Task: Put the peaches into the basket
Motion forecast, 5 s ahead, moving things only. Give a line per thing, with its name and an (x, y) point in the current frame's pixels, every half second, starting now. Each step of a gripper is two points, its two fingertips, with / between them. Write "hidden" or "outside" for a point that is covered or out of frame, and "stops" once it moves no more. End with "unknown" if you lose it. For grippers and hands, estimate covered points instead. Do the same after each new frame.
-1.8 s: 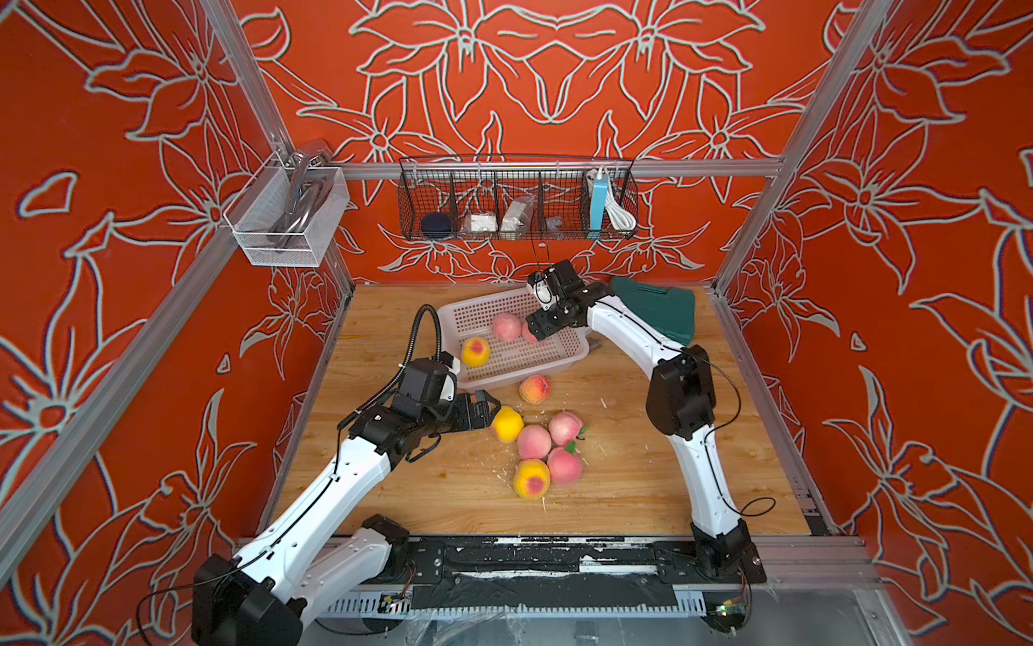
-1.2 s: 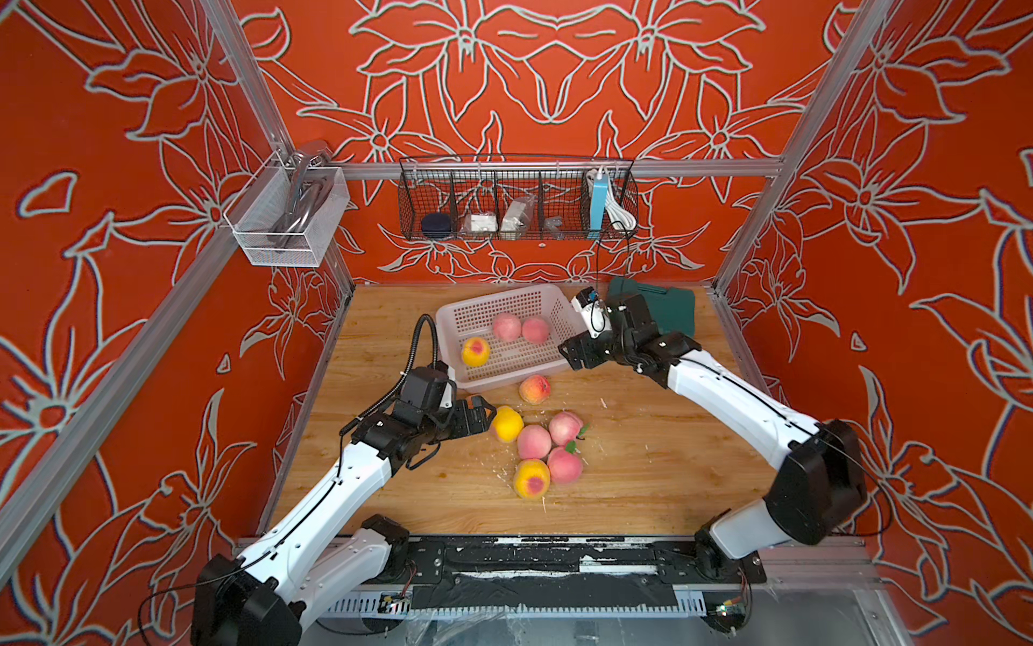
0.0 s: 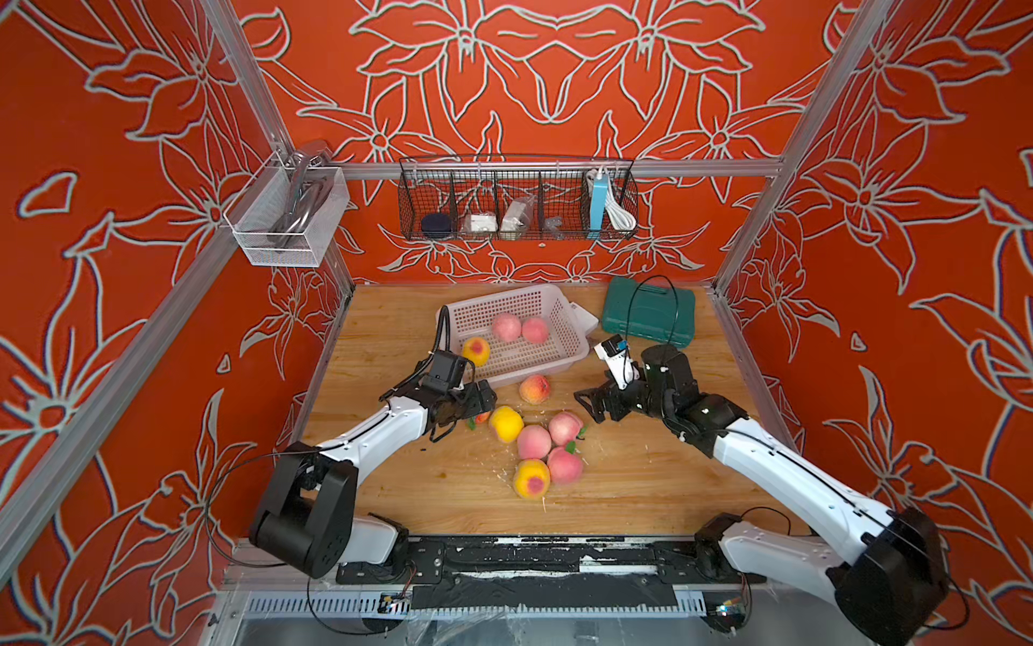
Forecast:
robot's left gripper: (460, 410)/(493, 398) (465, 409)/(494, 398) (469, 411)/(495, 401) (472, 411)/(492, 404) (469, 411)/(490, 404) (468, 375)/(491, 371) (478, 337)/(500, 334) (473, 314)/(494, 311) (465, 312)/(485, 308) (458, 316)/(478, 313) (457, 322)/(477, 318)

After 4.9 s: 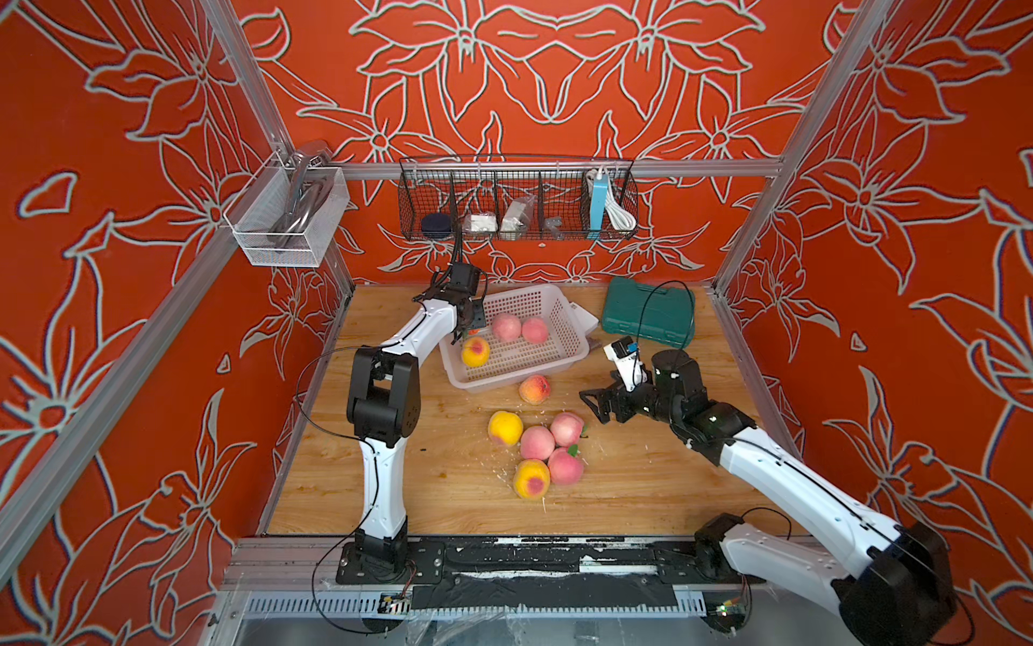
robot's left gripper: (457, 321)/(477, 317) (457, 323)/(477, 320) (457, 325)/(477, 321) (457, 326)/(477, 323) (456, 330)/(479, 327) (455, 330)/(479, 326) (449, 323)/(485, 319) (450, 371)/(490, 368) (459, 440)/(498, 441) (476, 450)/(512, 454) (483, 448)/(517, 453)
robot's right gripper: (581, 394)/(611, 375) (581, 394)/(611, 375) (582, 394)/(612, 375) (582, 393)/(613, 375) (582, 393)/(613, 375) (584, 393)/(616, 375) (587, 394)/(620, 376) (590, 404)/(624, 390) (582, 418)/(616, 404) (568, 421)/(599, 409) (558, 432)/(587, 420)

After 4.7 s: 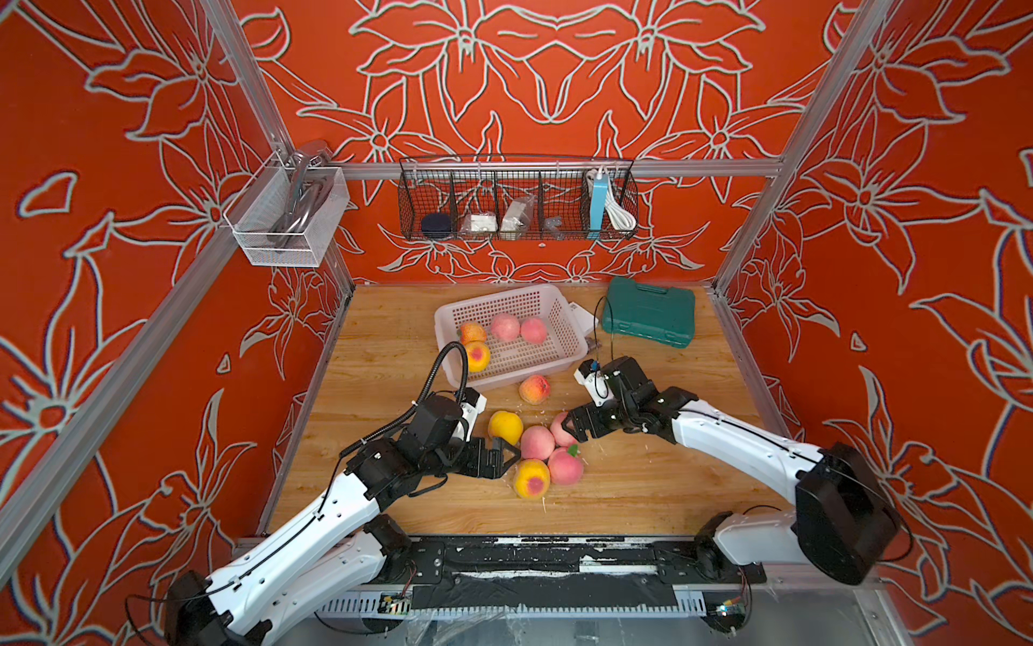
pink peach: (566, 428) (566, 428) (566, 426) (568, 422) (565, 375) hidden hidden hidden hidden hidden hidden
robot's left gripper: (482, 451)/(516, 455) (484, 448)/(518, 453) (482, 446)/(516, 451) (480, 443)/(515, 448) (476, 426)/(513, 430) (472, 407)/(510, 407) (473, 402)/(509, 401) (473, 401)/(509, 399) (473, 407)/(509, 405) stops
robot's right gripper: (563, 426)/(593, 414) (557, 434)/(585, 422) (556, 436)/(580, 425) (560, 432)/(583, 420) (557, 387)/(581, 372) (535, 347)/(559, 331) (532, 336)/(555, 320) (536, 344)/(558, 329) (537, 352)/(558, 337) stops

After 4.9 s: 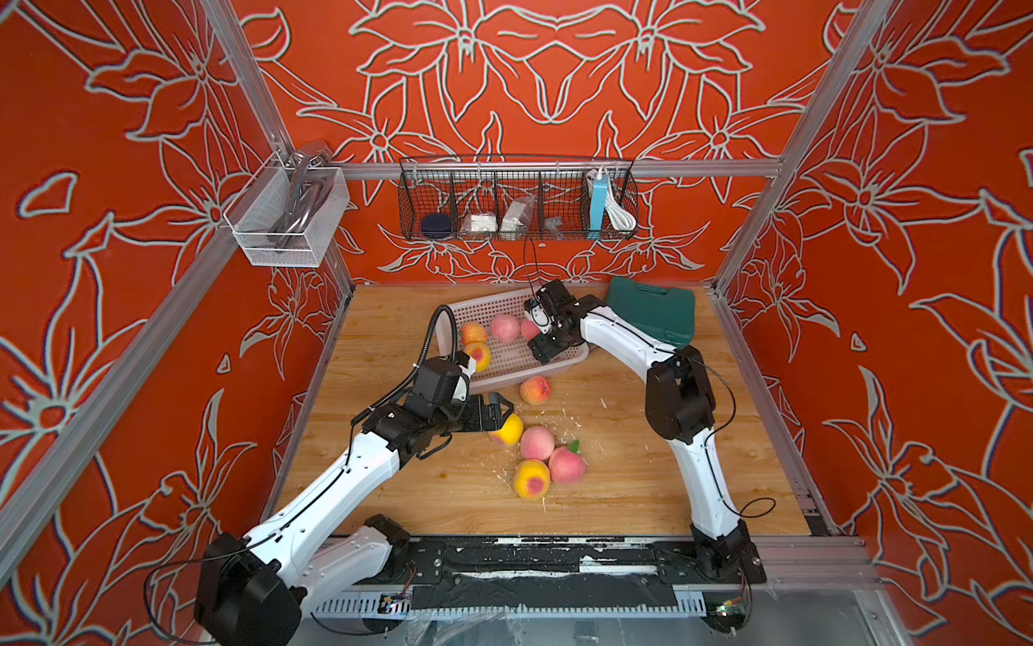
robot's left gripper: (473, 411)/(509, 408) (474, 411)/(509, 408) (474, 415)/(510, 411) (473, 418)/(510, 413) (474, 422)/(511, 418) (478, 428)/(515, 424) (486, 429)/(522, 425) stops
robot's right gripper: (536, 356)/(559, 339) (536, 356)/(560, 339) (536, 355)/(561, 338) (545, 352)/(573, 335) (565, 377)/(595, 358) (571, 410)/(599, 389) stops

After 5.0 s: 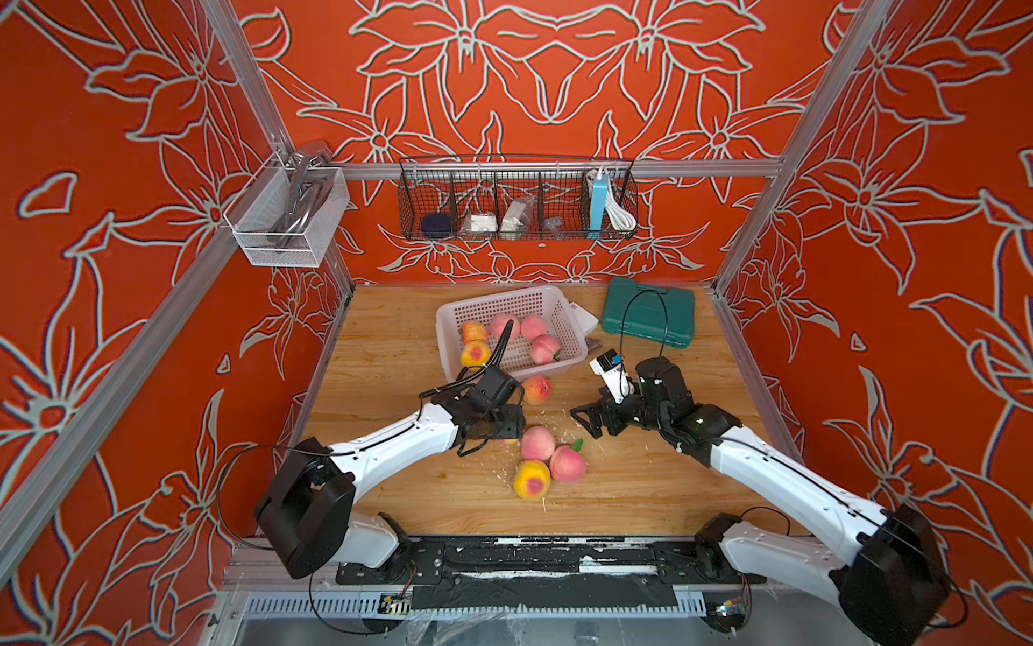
robot's left gripper: (493, 425)/(520, 424) (504, 393)/(533, 393) (494, 346)/(523, 347) (490, 335)/(517, 336) (499, 324)/(525, 326) (498, 337)/(523, 340) (495, 349)/(519, 352) stops

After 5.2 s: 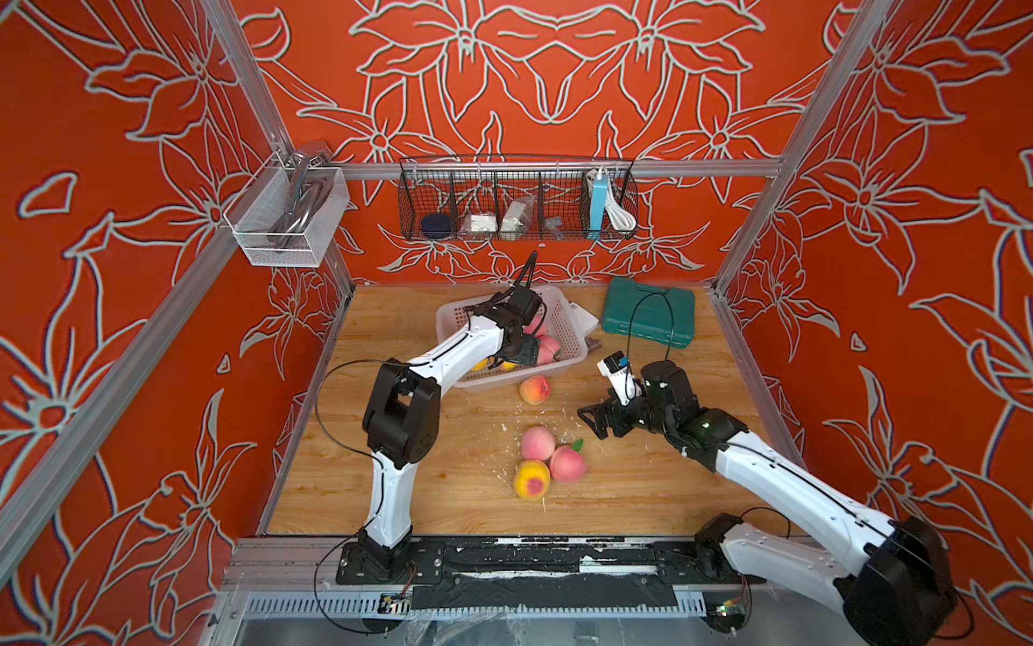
pink peach with green leaf: (568, 464) (568, 464) (568, 464) (567, 464) (566, 464) (566, 464) (568, 464) (570, 463) (566, 439) (557, 405) hidden
robot's left gripper: (497, 351)/(529, 356) (492, 376)/(529, 382) (473, 408)/(514, 413) (467, 435)/(507, 438) (470, 441)/(508, 444) (469, 441)/(507, 444) (470, 441)/(508, 444) (471, 439)/(509, 442) (471, 438)/(509, 441) (464, 429)/(503, 430) (468, 414)/(505, 410)
robot's right gripper: (579, 412)/(608, 392) (582, 415)/(613, 399) (585, 433)/(618, 419) (576, 455)/(608, 439) (562, 464)/(592, 446) (557, 468)/(587, 448) (555, 471)/(584, 452) (555, 467)/(578, 452) (557, 456)/(578, 440) (535, 379)/(557, 363) (527, 332)/(548, 318)

